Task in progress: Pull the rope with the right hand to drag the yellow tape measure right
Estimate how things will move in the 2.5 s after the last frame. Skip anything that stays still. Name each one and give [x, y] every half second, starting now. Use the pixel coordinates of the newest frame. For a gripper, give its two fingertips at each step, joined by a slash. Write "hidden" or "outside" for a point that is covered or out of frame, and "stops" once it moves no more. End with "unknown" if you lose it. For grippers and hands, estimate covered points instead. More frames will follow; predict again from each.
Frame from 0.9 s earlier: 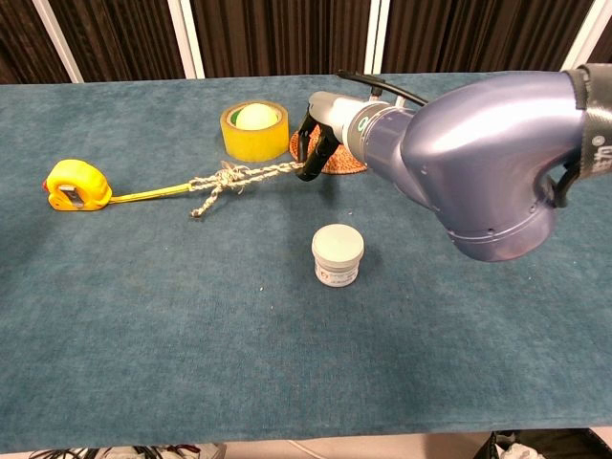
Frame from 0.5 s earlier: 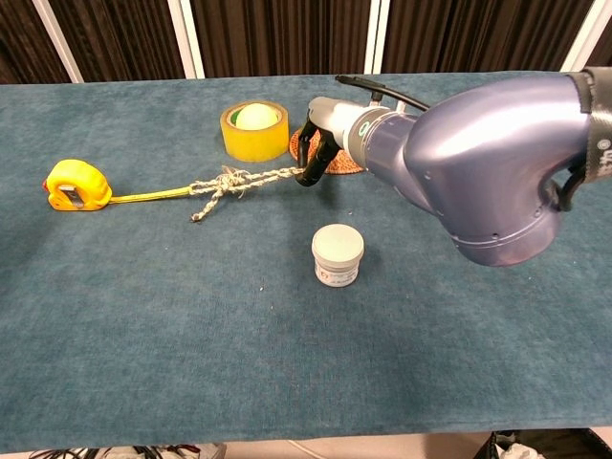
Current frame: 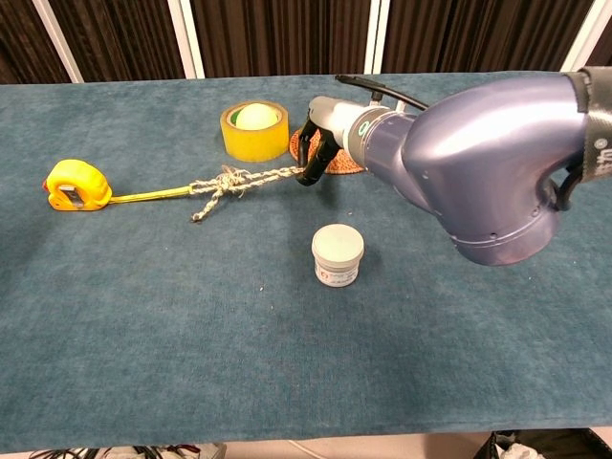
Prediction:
yellow tape measure: [78, 186] [106, 186] [223, 179] [372, 170] [514, 164] [514, 166]
knotted beige rope: [235, 186] [267, 173] [384, 164] [531, 122] hidden [580, 167]
robot gripper: [301, 168]/[303, 180] [333, 153]/[336, 165] [448, 138]/[453, 150] [606, 84]/[610, 97] outside outside

